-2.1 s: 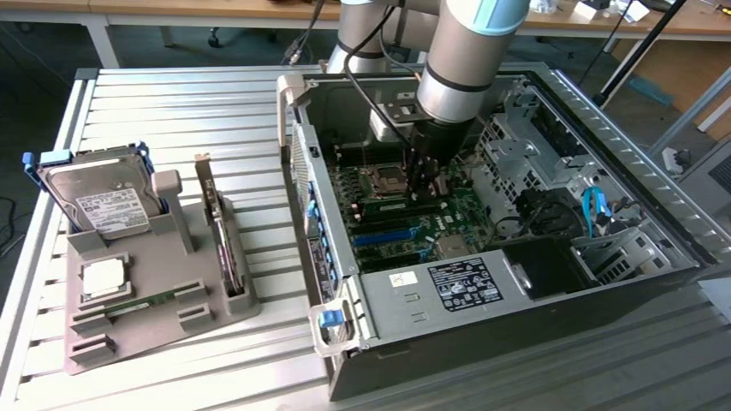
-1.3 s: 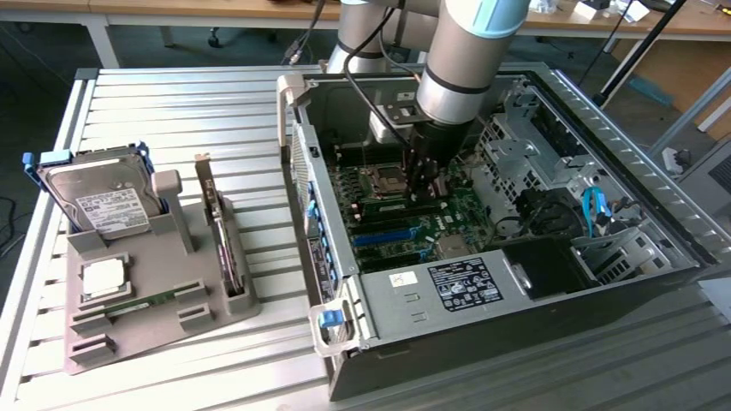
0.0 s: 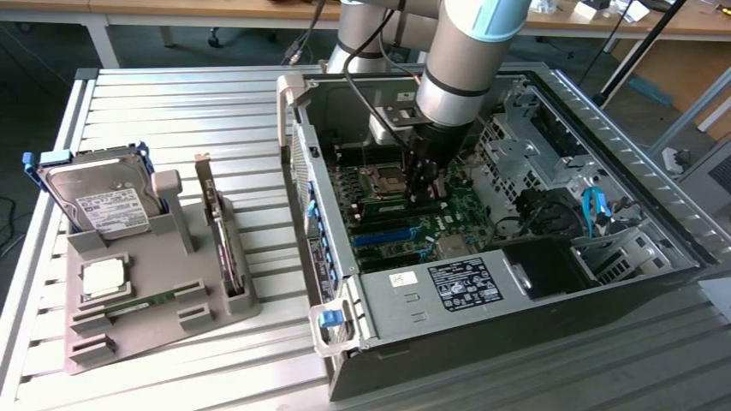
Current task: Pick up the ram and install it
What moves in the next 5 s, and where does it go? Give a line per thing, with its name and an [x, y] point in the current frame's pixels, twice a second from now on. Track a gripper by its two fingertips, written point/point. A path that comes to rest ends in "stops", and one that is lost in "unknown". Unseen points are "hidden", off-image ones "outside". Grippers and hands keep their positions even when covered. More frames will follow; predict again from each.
black robot gripper: [412, 203]/[411, 199] [413, 203]/[412, 199] [413, 203]/[412, 199] [413, 203]/[412, 199] [413, 203]/[412, 199] [414, 205]/[412, 198] [415, 204]/[413, 195] [416, 202]/[413, 192] [415, 193]/[412, 183] [417, 186]/[415, 176] [421, 182]/[418, 172]

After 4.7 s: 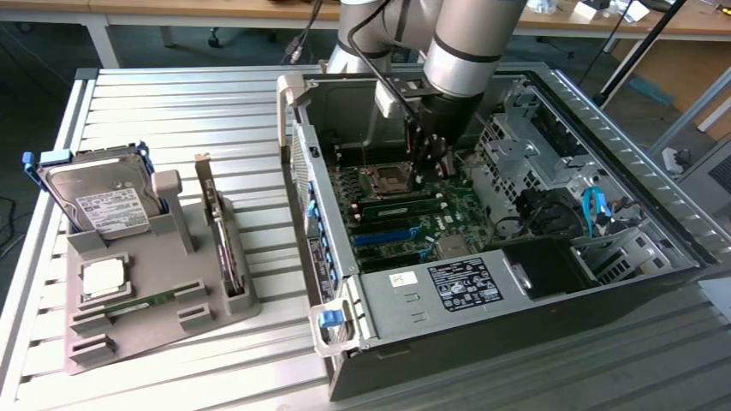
black robot gripper: [418, 184]/[416, 174] [422, 181]/[420, 171] [430, 179]/[427, 170] [442, 177]/[440, 170] [452, 177]/[449, 172] [451, 182]/[450, 177] [449, 187]/[448, 182] [447, 192]/[446, 187] [445, 192]/[444, 188] stops

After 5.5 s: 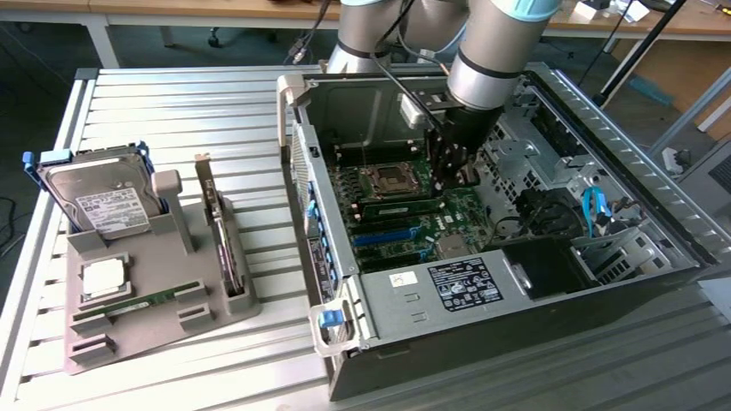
black robot gripper: [437, 191]/[436, 186] [426, 193]/[424, 188] [414, 195]/[413, 191] [408, 199]/[407, 194] stops

